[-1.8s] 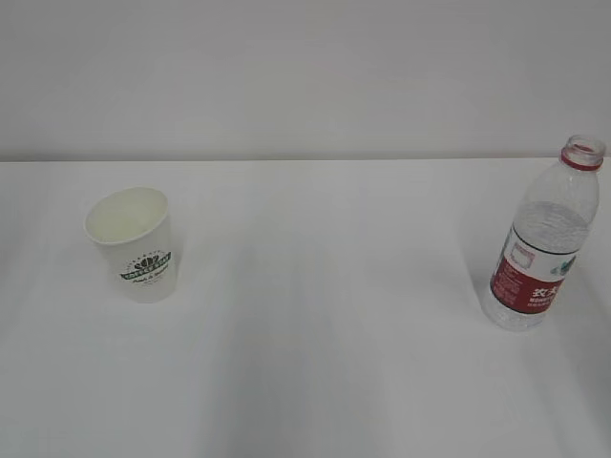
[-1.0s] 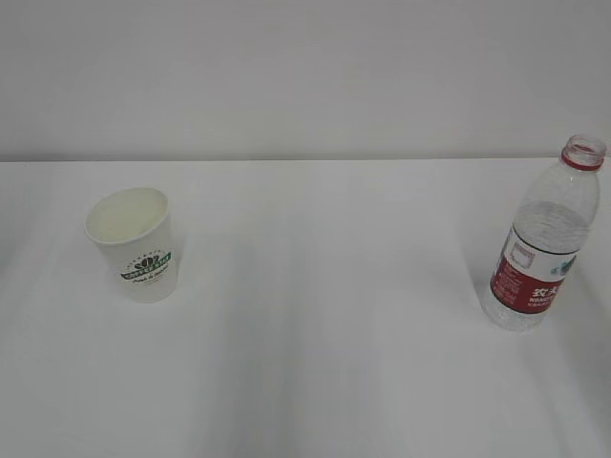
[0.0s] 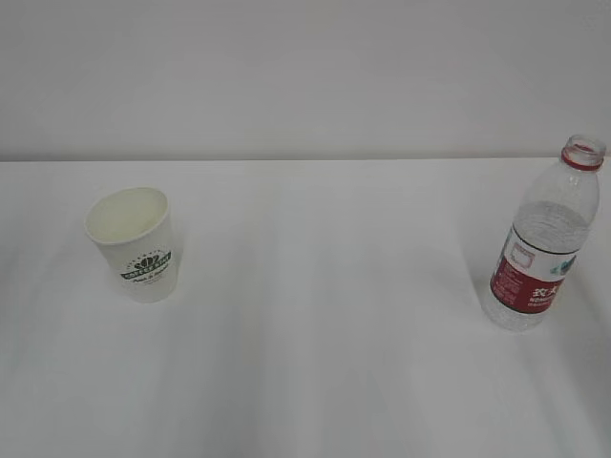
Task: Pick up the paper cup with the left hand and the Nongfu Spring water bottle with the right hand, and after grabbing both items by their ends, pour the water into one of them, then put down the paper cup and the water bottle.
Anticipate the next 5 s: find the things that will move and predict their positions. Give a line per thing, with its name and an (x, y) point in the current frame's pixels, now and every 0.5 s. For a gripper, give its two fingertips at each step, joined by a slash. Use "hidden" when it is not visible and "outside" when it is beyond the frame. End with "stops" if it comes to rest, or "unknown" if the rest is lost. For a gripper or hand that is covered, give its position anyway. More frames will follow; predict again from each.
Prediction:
robot's left gripper: outside outside outside outside outside/(27, 232) (5, 241)/(39, 243) outside/(31, 269) (48, 315)/(77, 324) (56, 319)/(85, 330) (69, 324)/(97, 338) (70, 324)/(97, 339)
robot's right gripper: outside outside (609, 177)/outside (560, 218)/outside (550, 252)/(605, 248) (543, 278)/(596, 275) (548, 299)/(602, 298) (547, 299)/(600, 298) (548, 294)/(604, 292) (532, 293)/(594, 290) (523, 281)/(585, 272)

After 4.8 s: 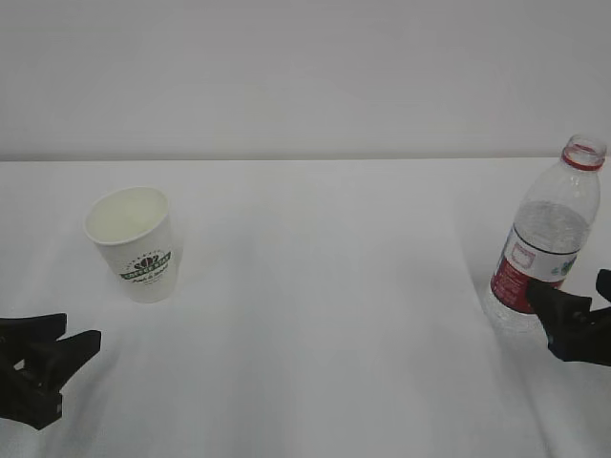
clear water bottle with red label: (541, 239) (544, 237) (545, 235) (546, 235) (547, 234) (547, 233) (547, 233) (547, 234) (549, 234) (555, 227) (561, 221)
robot's right gripper: (529, 289)/(592, 280) (513, 273)/(574, 264) (506, 257)/(565, 249) (494, 244)/(551, 234) (495, 240)/(545, 232) (498, 239)/(541, 231) (498, 239)/(540, 231) (498, 239)/(538, 231) (500, 238)/(540, 230) (504, 222)/(545, 215) (505, 223)/(547, 213)

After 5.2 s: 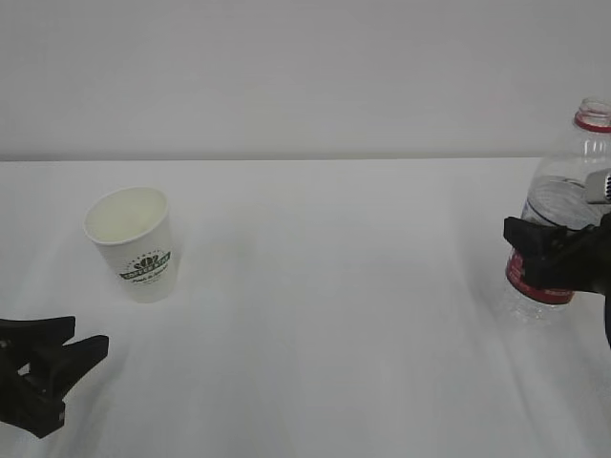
clear water bottle with red label: (563, 219) (577, 218) (575, 221) (569, 223) (565, 225) stops
robot's left gripper: (78, 327)/(104, 343) (81, 329)/(104, 344) (85, 332)/(107, 347) (73, 295)/(117, 318) (86, 271)/(128, 287) (92, 273)/(133, 290) (97, 269)/(143, 284) (102, 279)/(147, 291) (112, 280)/(156, 293) (121, 276)/(163, 288) (127, 279)/(168, 293)
robot's right gripper: (506, 227)/(547, 217) (519, 229)/(562, 218) (513, 235)/(555, 220) (511, 236)/(553, 221) (507, 239)/(548, 222) stops

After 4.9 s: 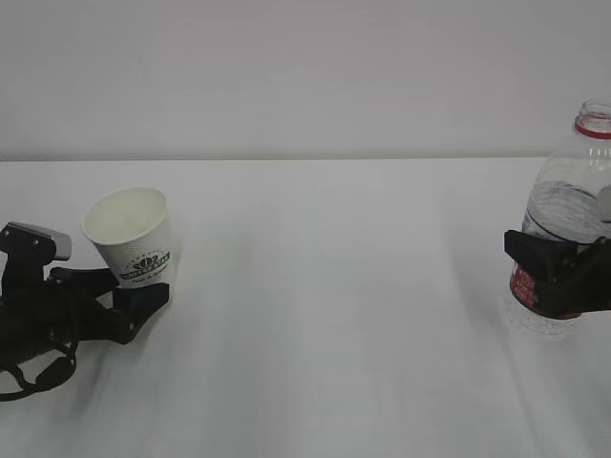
white paper cup: (136, 244) (136, 244) (134, 240) (138, 241) (142, 242) (147, 240) (161, 237) (213, 257) (269, 251) (325, 258) (366, 301)
robot's left gripper: (126, 277)/(167, 290) (132, 267)/(172, 282) (136, 250)/(176, 265) (137, 245)/(177, 260) (140, 247)/(174, 257) (157, 247)/(187, 262) (170, 239)/(197, 260) (233, 264)/(257, 292) (283, 258)/(308, 291) (343, 261)/(368, 302) (379, 307)/(404, 355)

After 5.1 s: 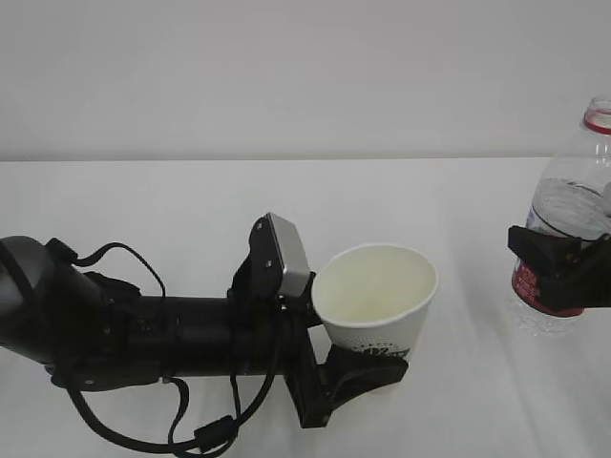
white paper cup: (374, 314) (374, 330) (375, 333) (386, 342) (401, 360) (410, 369) stops
clear water bottle with red label: (568, 222) (589, 214) (606, 212) (609, 207) (609, 209) (609, 210) (609, 201) (606, 189) (598, 198) (589, 206) (586, 213)
robot's left gripper: (379, 317)/(404, 368) (378, 330)/(400, 383) (375, 333)/(397, 386) (394, 349)/(416, 408) (412, 369)/(433, 432) stops
robot's right gripper: (510, 236)/(551, 221) (530, 224)/(575, 209) (549, 229)/(595, 211) (559, 219)/(608, 199) (554, 227)/(601, 202) (554, 227)/(601, 202) (551, 220)/(599, 194) (548, 210)/(594, 173) (554, 225)/(594, 180) (559, 232)/(592, 182) (560, 233)/(591, 181)

